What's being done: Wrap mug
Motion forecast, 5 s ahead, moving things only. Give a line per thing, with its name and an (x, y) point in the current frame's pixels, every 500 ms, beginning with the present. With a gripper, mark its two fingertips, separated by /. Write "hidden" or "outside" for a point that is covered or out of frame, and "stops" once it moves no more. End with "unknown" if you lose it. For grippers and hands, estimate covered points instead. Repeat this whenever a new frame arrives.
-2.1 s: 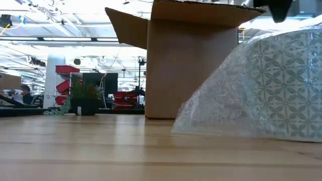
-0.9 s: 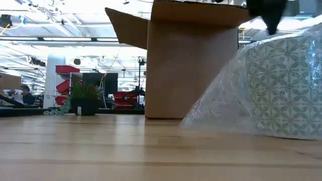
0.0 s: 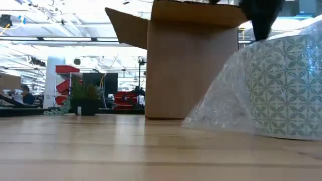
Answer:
patterned ceramic mug: (290, 87) (290, 87) (290, 87) (290, 87) (290, 87) (290, 87) (293, 85) (301, 85) (309, 87) stops
clear bubble wrap: (268, 85) (268, 85) (268, 85) (268, 85) (268, 85) (267, 85) (268, 84) (275, 85) (282, 88) stops
left gripper: outside outside outside outside (262, 32)/(259, 38) (265, 37)/(262, 41) (269, 39)/(266, 43) (273, 42)/(269, 45) (275, 42)/(272, 45) (267, 23)/(265, 27) (253, 4)/(251, 8)
right gripper: (258, 44)/(264, 44) outside outside outside (315, 26)/(320, 26) (306, 43)/(312, 43) (303, 63)/(309, 63) (308, 65)/(314, 65) (313, 55)/(319, 55) (312, 58)/(318, 58) (309, 62)/(315, 62)

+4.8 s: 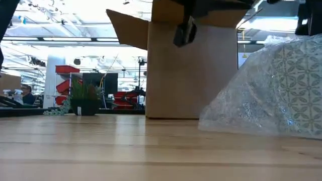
patterned ceramic mug: (310, 87) (310, 88) (310, 89) (312, 88) (312, 89) (315, 90) (317, 90) (312, 90) (306, 90) (304, 91) (299, 92)
clear bubble wrap: (282, 88) (283, 89) (284, 90) (285, 89) (286, 90) (289, 91) (291, 92) (288, 92) (282, 91) (280, 91) (277, 92)
left gripper: (253, 4)/(251, 8) outside outside outside (158, 21)/(154, 23) (159, 21)/(155, 22) (160, 19)/(156, 21) (160, 17)/(157, 19) stops
right gripper: (309, 62)/(315, 62) outside outside (310, 76)/(316, 76) (301, 50)/(307, 50) (294, 63)/(300, 63) (298, 76)/(303, 76) (315, 52)/(318, 52) (313, 76)/(319, 76) (303, 78)/(309, 78) (296, 59)/(302, 59)

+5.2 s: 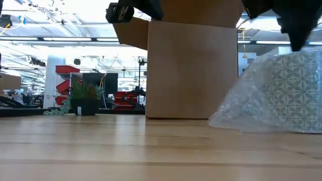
patterned ceramic mug: (297, 92) (297, 93) (290, 93) (288, 93) (285, 93) (284, 94) (279, 94) (273, 94) (274, 94) (277, 94) (279, 94)
clear bubble wrap: (276, 92) (276, 93) (270, 94) (268, 94) (268, 93) (268, 94) (265, 94) (259, 94) (260, 94) (262, 94) (263, 94)
left gripper: (163, 19)/(159, 20) (160, 20)/(157, 21) (162, 19)/(158, 21) (162, 21)/(159, 23) (163, 22)/(160, 24) (163, 21)/(160, 23) (163, 20)/(160, 22) (164, 19)/(161, 21) (166, 18)/(163, 21) (168, 18)/(164, 20) (171, 15)/(167, 17)
right gripper: (293, 51)/(299, 51) (289, 93)/(295, 93) (278, 41)/(284, 41) (281, 73)/(287, 73) (271, 63)/(277, 63) (268, 53)/(274, 53) (266, 59)/(272, 59) (261, 58)/(267, 58) (262, 57)/(267, 56) (264, 55)/(269, 55) (267, 60)/(274, 61)

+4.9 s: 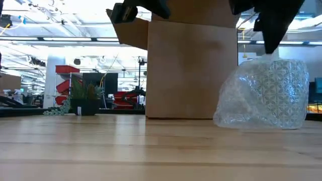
patterned ceramic mug: (279, 94) (278, 94) (294, 63) hidden hidden hidden hidden hidden hidden hidden hidden
clear bubble wrap: (263, 94) (262, 95) (277, 65) hidden hidden hidden hidden hidden hidden hidden hidden
left gripper: (170, 17)/(166, 19) (176, 6)/(173, 8) outside outside outside outside outside outside outside outside (69, 25)/(65, 27)
right gripper: (266, 54)/(271, 53) (272, 87)/(286, 91) (288, 51)/(308, 52) outside outside outside (197, 48)/(210, 46) (192, 60)/(205, 58) (193, 48)/(209, 47) (205, 21)/(218, 21) (213, 26)/(221, 26)

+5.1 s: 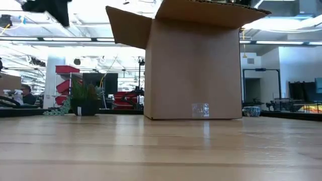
brown cardboard box: (193, 67) (200, 67) (206, 68) (212, 68) (212, 68) (211, 68) (211, 62) (210, 55) (210, 52) (216, 52) (225, 52)
left gripper: (69, 25)/(65, 27) (134, 39)/(130, 42) (139, 29)/(136, 32) (144, 21)/(142, 24) (157, 26)/(155, 29) (179, 32)/(177, 36) (184, 22)/(182, 26) (173, 8)/(171, 12) (164, 3)/(162, 7) (168, 6)/(166, 9) (160, 18)/(158, 21)
right gripper: (214, 28)/(221, 28) (221, 31)/(227, 31) (214, 32)/(220, 32) (210, 33)/(216, 33) (226, 36)/(232, 37) (233, 42)/(238, 43) (235, 35)/(240, 36) (231, 23)/(236, 24) (229, 18)/(234, 19) (229, 18)/(234, 19) outside

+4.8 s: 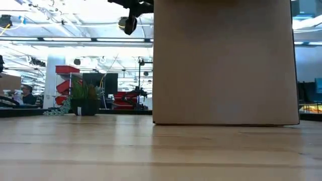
brown cardboard box: (225, 52) (225, 52) (227, 51) (228, 49) (229, 49) (230, 49) (224, 47) (220, 44) (225, 41) (218, 44) (217, 44)
left gripper: (170, 7)/(168, 11) (145, 35)/(143, 37) (194, 32)/(191, 36) (196, 30)/(194, 34) (198, 32)/(195, 36) (198, 34)/(196, 37) (197, 31)/(195, 35) (196, 25)/(194, 29) outside outside outside

